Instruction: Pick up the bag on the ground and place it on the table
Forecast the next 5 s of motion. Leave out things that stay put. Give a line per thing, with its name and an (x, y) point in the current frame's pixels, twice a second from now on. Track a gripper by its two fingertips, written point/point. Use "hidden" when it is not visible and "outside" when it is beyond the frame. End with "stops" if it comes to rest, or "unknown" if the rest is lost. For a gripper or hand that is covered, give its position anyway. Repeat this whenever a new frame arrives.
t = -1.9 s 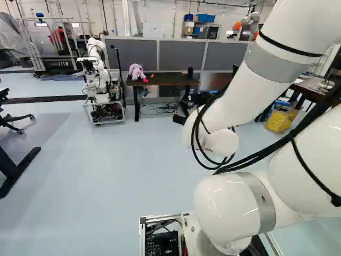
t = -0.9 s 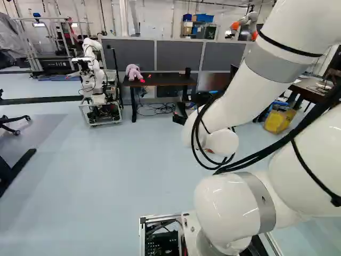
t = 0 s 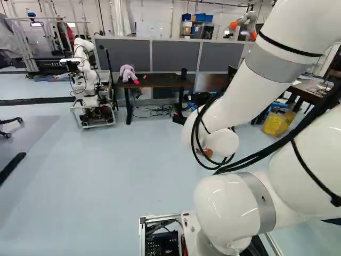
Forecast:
brown paper bag: (207, 144) (196, 145) (185, 147) (179, 152) (175, 160) (174, 167) (178, 174) (183, 182) stops
robot's right gripper: (176, 115)/(199, 114) (176, 115)/(199, 114) (176, 115)/(199, 114) (176, 115)/(199, 114) (176, 115)/(199, 114) (176, 115)/(199, 114) (176, 115)/(199, 114) (176, 113)/(199, 113) (176, 116)/(198, 116) (179, 124)/(200, 124) (180, 130)/(200, 131)

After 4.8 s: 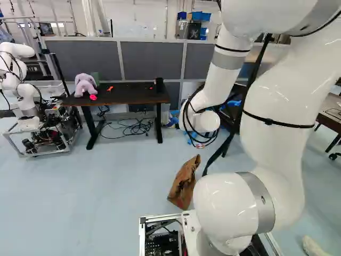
robot's right gripper: (179, 128)/(200, 128) (181, 134)/(200, 135) (182, 139)/(202, 142) (184, 146)/(203, 150) (183, 152)/(202, 157) (182, 158)/(201, 164) (183, 160)/(199, 170) (183, 162)/(198, 173) (182, 164)/(197, 175) (182, 166)/(196, 177) (182, 168)/(196, 179)

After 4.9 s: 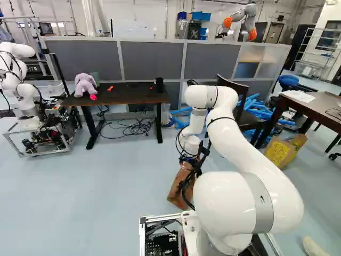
robot's right gripper: (182, 167)/(196, 178) (182, 169)/(195, 180) (186, 175)/(190, 178) (188, 175)/(189, 175) (189, 174)/(190, 174) (191, 175)/(192, 175) (192, 175)/(192, 175) (192, 174)/(192, 174) (192, 171)/(192, 171) (192, 168)/(192, 169) (192, 168)/(193, 168)

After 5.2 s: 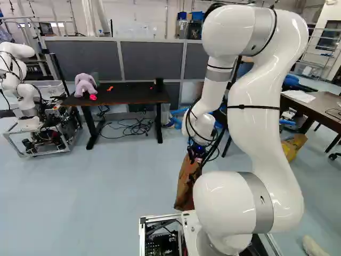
brown paper bag: (190, 183) (191, 181) (192, 177) (194, 172) (194, 167) (193, 164) (192, 160) (190, 155) (189, 150) (188, 141) (188, 133)
robot's right gripper: (193, 167)/(194, 167) (194, 165)/(195, 165) (196, 162)/(197, 162) (198, 155)/(199, 155) (198, 149)/(199, 149) (197, 145)/(198, 145) (196, 140)/(197, 140) (195, 135)/(196, 135) (194, 128)/(195, 128) (193, 119)/(194, 119) (193, 112)/(193, 113)

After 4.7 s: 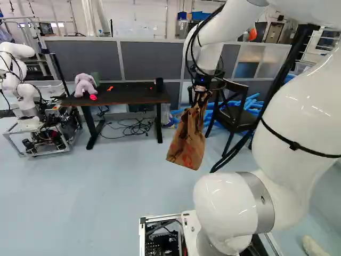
brown paper bag: (188, 137) (188, 131) (188, 125) (188, 121) stops
robot's right gripper: (193, 116)/(194, 117) (193, 110)/(193, 110) (193, 104)/(194, 104) (193, 100)/(194, 100) stops

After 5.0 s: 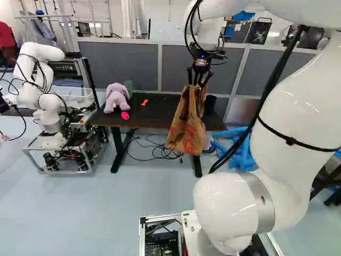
brown paper bag: (188, 121) (188, 121) (187, 121) (188, 119) (187, 114) (184, 112) (182, 109) (179, 111) (178, 113) stops
robot's right gripper: (193, 100)/(194, 100) (193, 100)/(194, 100) (193, 100)/(194, 100) (193, 100)/(193, 100) (192, 96)/(193, 96) (192, 92)/(192, 93) (185, 91)/(185, 91) (181, 95)/(181, 95) (178, 98)/(178, 98) (177, 100)/(178, 100) (174, 99)/(182, 100)

